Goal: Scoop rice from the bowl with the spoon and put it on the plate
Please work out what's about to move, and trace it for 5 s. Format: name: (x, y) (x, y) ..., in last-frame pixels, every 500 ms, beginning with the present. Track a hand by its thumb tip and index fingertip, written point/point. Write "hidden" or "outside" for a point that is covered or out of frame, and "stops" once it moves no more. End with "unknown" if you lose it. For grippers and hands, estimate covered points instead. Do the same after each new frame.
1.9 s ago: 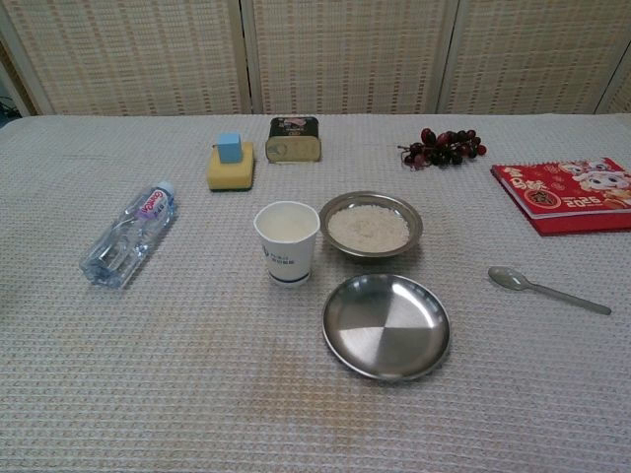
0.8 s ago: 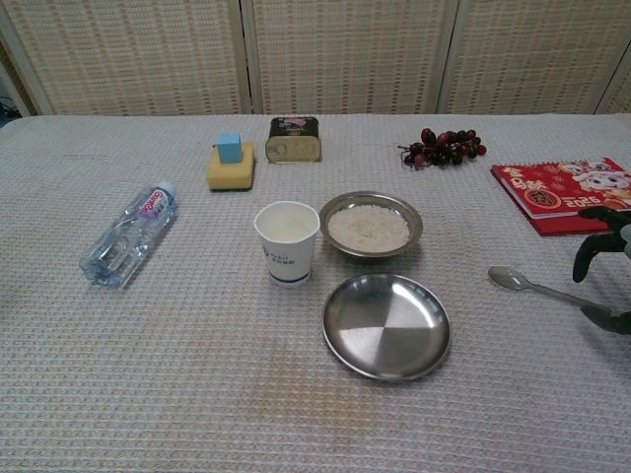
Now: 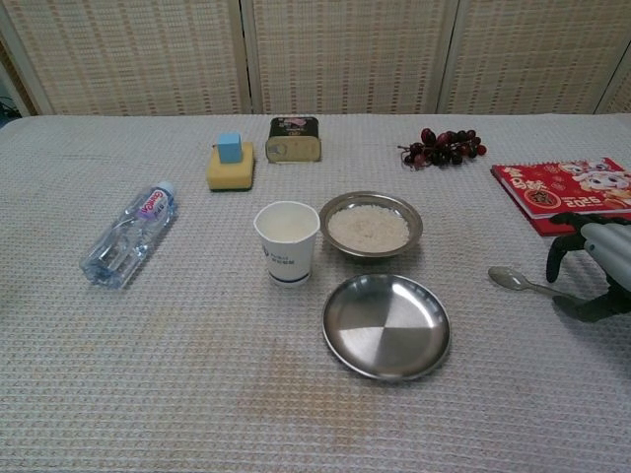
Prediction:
clear plastic spoon: (542, 289) (542, 289) (542, 292) (543, 292) (545, 288) (550, 278) (547, 280) (539, 255) (490, 202) (412, 197) (393, 218)
right robot hand: (554, 300)/(551, 280) (548, 301)/(546, 283) (545, 304)/(544, 287) (545, 302)/(545, 286) (547, 297)/(548, 282) (554, 287)/(555, 273) (552, 288)/(553, 274) (544, 264)/(544, 250) (495, 209)/(494, 197) (419, 204)/(416, 192) (399, 223)/(396, 212)

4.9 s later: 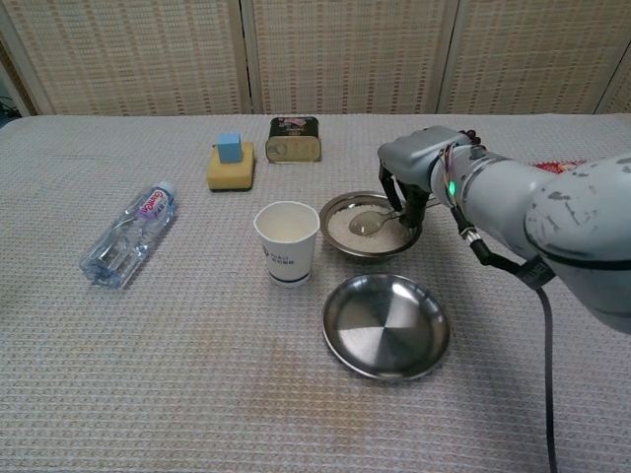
clear plastic spoon: (394, 215) (386, 230) (396, 221) (403, 218) (385, 199) (323, 200) (310, 194) (319, 209) (302, 206) (301, 201) (353, 209)
right robot hand: (401, 220)/(398, 209) (390, 236)/(387, 226) (401, 227)/(399, 216) (409, 223)/(407, 213) (391, 204)/(389, 193) (331, 206)/(329, 195) (317, 201)/(314, 189) (330, 213)/(325, 200) (321, 211)/(312, 196) (320, 207)/(310, 192) (367, 214)/(368, 202)

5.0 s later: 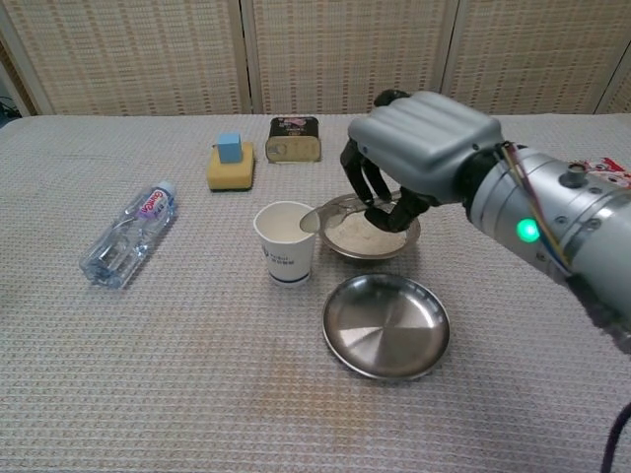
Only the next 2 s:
clear plastic spoon: (353, 209) (434, 296) (404, 320) (392, 329) (391, 329)
right robot hand: (367, 214)/(368, 202) (439, 304)/(441, 292) (414, 325)/(395, 295) (427, 304)/(384, 232) outside

